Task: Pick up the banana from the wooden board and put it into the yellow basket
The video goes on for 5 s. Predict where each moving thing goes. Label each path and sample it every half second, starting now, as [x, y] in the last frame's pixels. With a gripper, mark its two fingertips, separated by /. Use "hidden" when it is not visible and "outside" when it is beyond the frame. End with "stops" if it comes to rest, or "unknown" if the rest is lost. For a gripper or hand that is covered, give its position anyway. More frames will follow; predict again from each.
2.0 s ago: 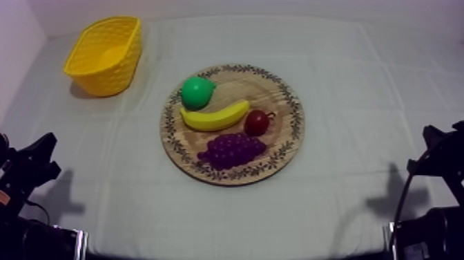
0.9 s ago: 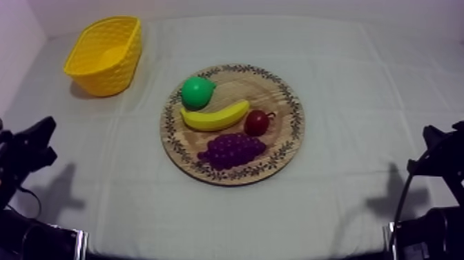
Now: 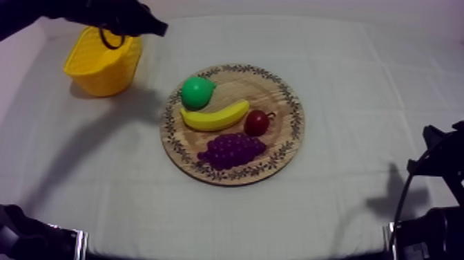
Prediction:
yellow banana: [215, 119] [215, 119] [215, 119] [215, 119] [215, 119] [215, 119] [215, 119] [215, 119] [212, 115] [208, 114] [205, 112]
green pear: [197, 93] [197, 93] [197, 93] [197, 93] [198, 92] [205, 89] [213, 85] [217, 82] stops
robot's left gripper: [157, 31]/[157, 31] [186, 72]/[186, 72] [187, 93]/[187, 93] [192, 104]/[193, 105] [190, 95]/[208, 123] [194, 94]/[215, 128] [199, 98]/[221, 129] [205, 102]/[226, 130] [204, 105]/[224, 128] [205, 107]/[224, 127] [209, 111]/[221, 123]

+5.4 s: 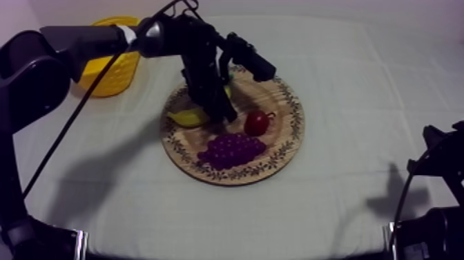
yellow banana: [202, 111] [199, 110] [195, 108] [190, 96] [139, 39] [85, 26] [84, 30] [93, 40] [99, 53] [102, 61] [104, 65]
robot's left gripper: [208, 110]/[219, 121] [206, 109]/[217, 119] [202, 107]/[213, 119] [198, 95]/[210, 107] [149, 32]/[163, 40] [80, 18]/[94, 21] [86, 26]/[99, 28] [100, 42]/[112, 44] [108, 57]/[119, 59] [112, 64]/[123, 67] [111, 60]/[126, 64]

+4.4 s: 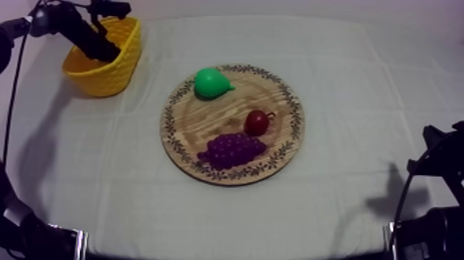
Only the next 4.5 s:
robot's left gripper: [111, 63]/[122, 66] [112, 62]/[126, 67] [109, 43]/[121, 46] [97, 35]/[98, 36] [70, 55]/[70, 55] [62, 105]/[62, 105] [60, 140]/[60, 140] [49, 140]/[49, 140] [45, 137]/[45, 137] [45, 137]/[45, 137]

